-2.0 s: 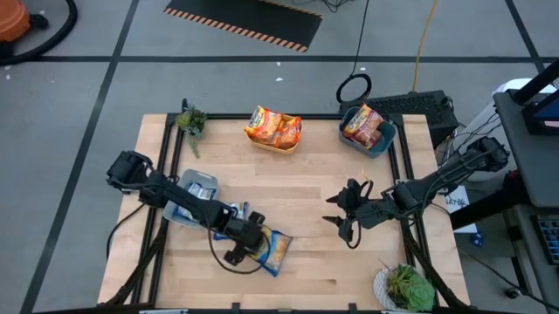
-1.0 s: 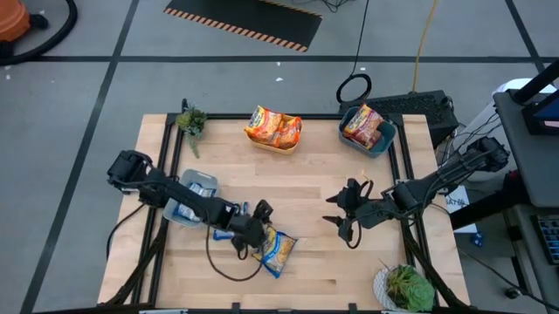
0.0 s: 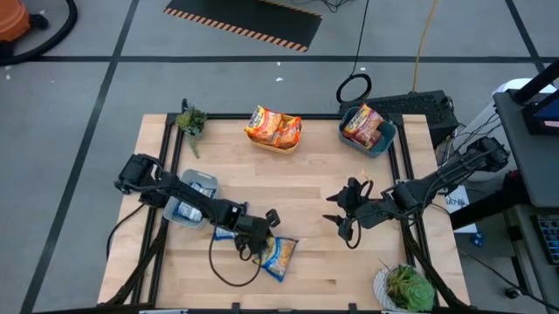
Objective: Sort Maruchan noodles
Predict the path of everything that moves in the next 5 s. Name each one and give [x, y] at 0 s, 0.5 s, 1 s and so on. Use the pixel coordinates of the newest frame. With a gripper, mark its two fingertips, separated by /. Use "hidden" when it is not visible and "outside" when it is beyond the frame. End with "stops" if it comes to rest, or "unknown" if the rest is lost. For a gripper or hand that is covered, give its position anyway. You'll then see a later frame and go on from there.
blue and yellow noodle packet: [275, 256] [268, 235] [240, 203] [218, 190] [201, 193] [193, 196] stops
robot's left gripper: [272, 236]/[271, 237] [268, 221]/[268, 221] [235, 189]/[235, 190] [211, 178]/[211, 179] [196, 182]/[196, 183] [193, 184]/[193, 186] [193, 177]/[193, 180] [192, 181]/[194, 194] [218, 188]/[220, 198] [248, 199]/[249, 209] [246, 193]/[250, 204]
robot's right gripper: [323, 215]/[327, 200] [324, 215]/[327, 200] [324, 215]/[327, 199] [324, 214]/[327, 199] [323, 212]/[327, 197] [323, 212]/[327, 197] [323, 212]/[327, 197] [323, 211]/[327, 196] [322, 208]/[327, 193] [320, 207]/[325, 191] [319, 203]/[323, 188]

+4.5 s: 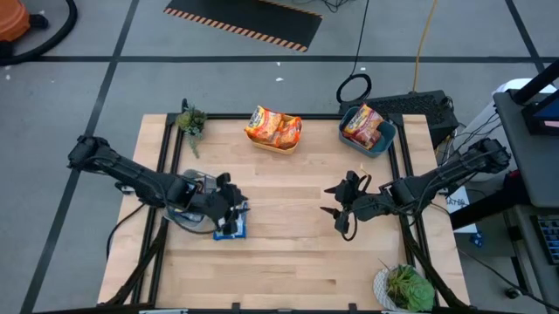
blue and white noodle packet: [230, 220] [228, 221] [227, 222] [225, 223] [219, 221] [221, 211] [222, 203] [211, 198] [199, 194] [189, 197] [182, 204]
robot's left gripper: [248, 199]/[249, 209] [246, 193]/[250, 204] [247, 196]/[251, 207] [243, 203]/[246, 211] [236, 208]/[236, 208] [237, 196]/[237, 196] [235, 188]/[235, 188] [220, 175]/[220, 175] [206, 182]/[206, 182] [204, 186]/[204, 186] [183, 190]/[183, 191]

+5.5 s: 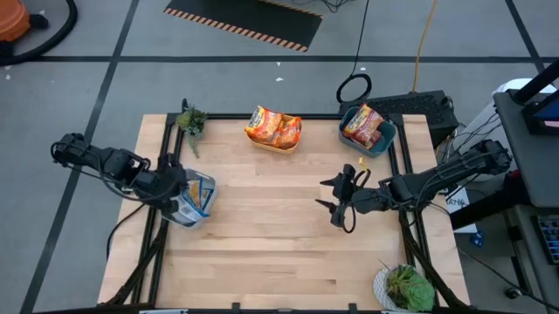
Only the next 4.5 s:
robot's left gripper: [189, 186]/[189, 189] [197, 162]/[198, 166] [202, 177]/[202, 178] [213, 190]/[213, 190] [218, 201]/[218, 201] [220, 196]/[220, 196] [221, 187]/[221, 187] [221, 184]/[221, 184] [221, 185]/[221, 185] [221, 194]/[221, 194]
robot's right gripper: [316, 198]/[320, 183] [316, 197]/[319, 184] [326, 189]/[326, 189] [332, 188]/[332, 188] [339, 190]/[339, 190] [344, 191]/[344, 191] [343, 187]/[343, 187] [345, 188]/[345, 188] [350, 184]/[350, 184] [350, 184]/[350, 184]

